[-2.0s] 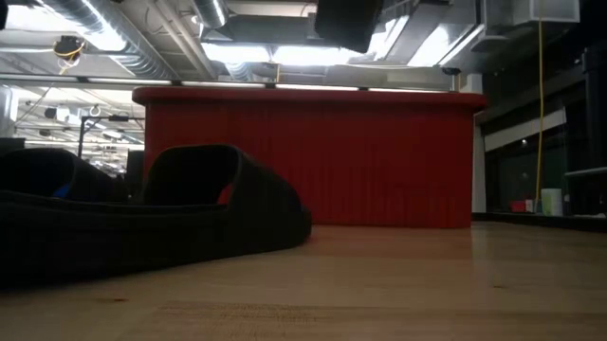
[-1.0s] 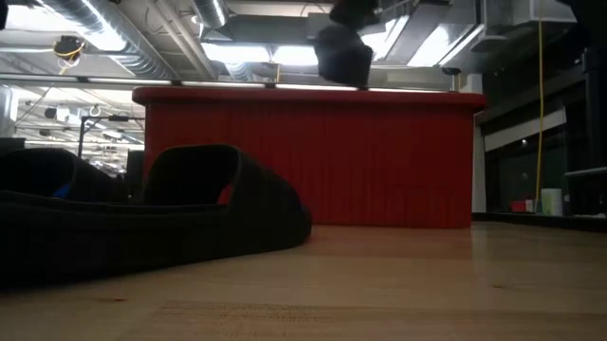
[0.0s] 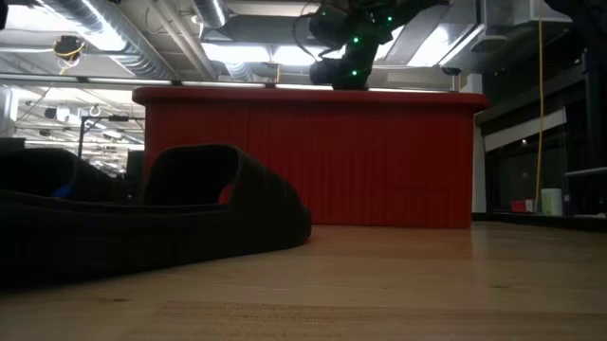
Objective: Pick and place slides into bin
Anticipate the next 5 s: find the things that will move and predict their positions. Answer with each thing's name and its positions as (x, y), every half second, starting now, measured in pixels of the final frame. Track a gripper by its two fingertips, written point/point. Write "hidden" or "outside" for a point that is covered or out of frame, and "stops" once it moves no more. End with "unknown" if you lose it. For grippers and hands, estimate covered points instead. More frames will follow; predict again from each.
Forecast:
right gripper: (338, 121)/(346, 123) (337, 121)/(345, 123) (338, 123)/(346, 125) (339, 126)/(348, 128) (340, 130)/(349, 132) (344, 141)/(353, 143) (348, 155)/(356, 157) (347, 155)/(356, 157) (346, 156)/(355, 158) (342, 158)/(357, 160) (338, 159)/(359, 162)

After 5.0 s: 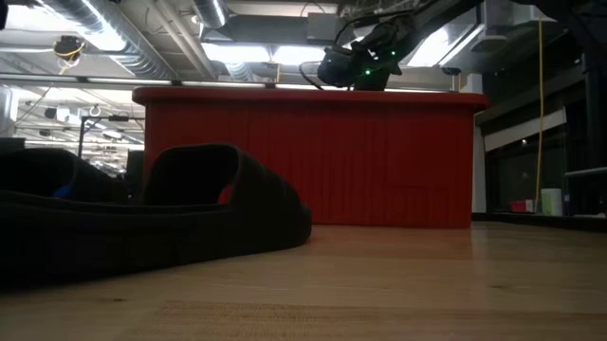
right gripper: (338, 159)/(359, 162) (336, 147)/(357, 151) (333, 125)/(351, 127) (333, 73)/(340, 70) (352, 35)/(359, 33) (346, 44)/(352, 47) (340, 52)/(344, 58) (343, 43)/(348, 49) (347, 35)/(352, 42) outside outside

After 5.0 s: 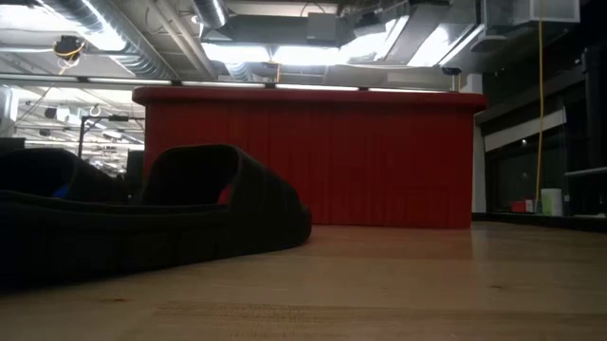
black slide sandal: (152, 218) (152, 218) (152, 218) (152, 218) (150, 218) (150, 213) (151, 208) (152, 202) (207, 126) (278, 47) (311, 8)
left gripper: outside outside (197, 96)/(222, 93) (199, 129)/(226, 119) (201, 171)/(235, 157) (206, 176)/(236, 164) (212, 172)/(234, 162) (218, 167)/(232, 161) outside outside outside

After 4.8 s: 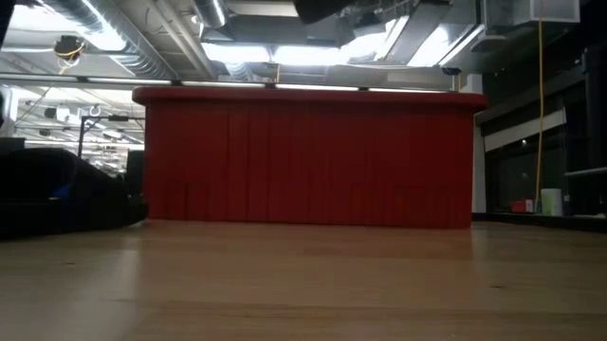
black slide sandal: (321, 0) (296, 19) (284, 43) (289, 74) (293, 98) (290, 111) (280, 123) hidden hidden hidden hidden
left gripper: outside outside outside (276, 46)/(286, 46) (282, 70)/(292, 70) (280, 84)/(289, 84) (268, 97)/(278, 97) (269, 119)/(278, 119) (268, 137)/(277, 137) (263, 149)/(273, 149) (262, 156)/(272, 156)
right gripper: outside outside outside (395, 5)/(401, 9) (385, 20)/(390, 26) (384, 23)/(389, 29) (385, 25)/(390, 30) (383, 19)/(387, 25) stops

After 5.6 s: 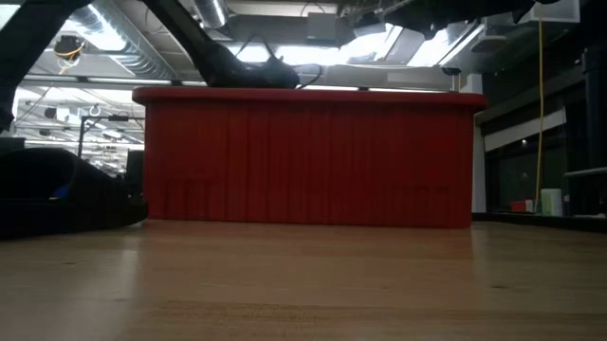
left gripper: (263, 161)/(272, 161) (262, 164)/(275, 164) (258, 165)/(282, 164) (256, 160)/(281, 159) (260, 137)/(284, 135) (259, 86)/(282, 83) (233, 58)/(252, 53) (202, 36)/(214, 30) (137, 27)/(152, 28) (64, 44)/(88, 49) (24, 90)/(54, 86)

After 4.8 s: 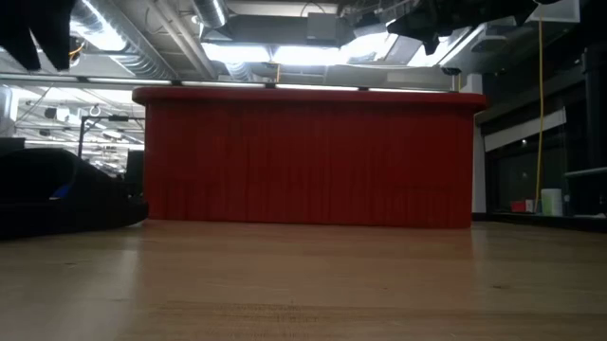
black slide sandal with blue patch: (52, 197) (52, 197) (52, 197) (54, 197) (57, 198) (62, 198) (62, 198) (71, 199) (75, 201) (76, 200) (70, 163)
left gripper: (35, 70)/(64, 70) (9, 119)/(38, 110) (4, 155)/(35, 147) (8, 168)/(40, 159) (18, 167)/(49, 154) (27, 166)/(59, 152) (42, 160)/(64, 146) (59, 170)/(77, 162) (73, 177)/(89, 171) (80, 177)/(93, 172) (81, 137)/(93, 132)

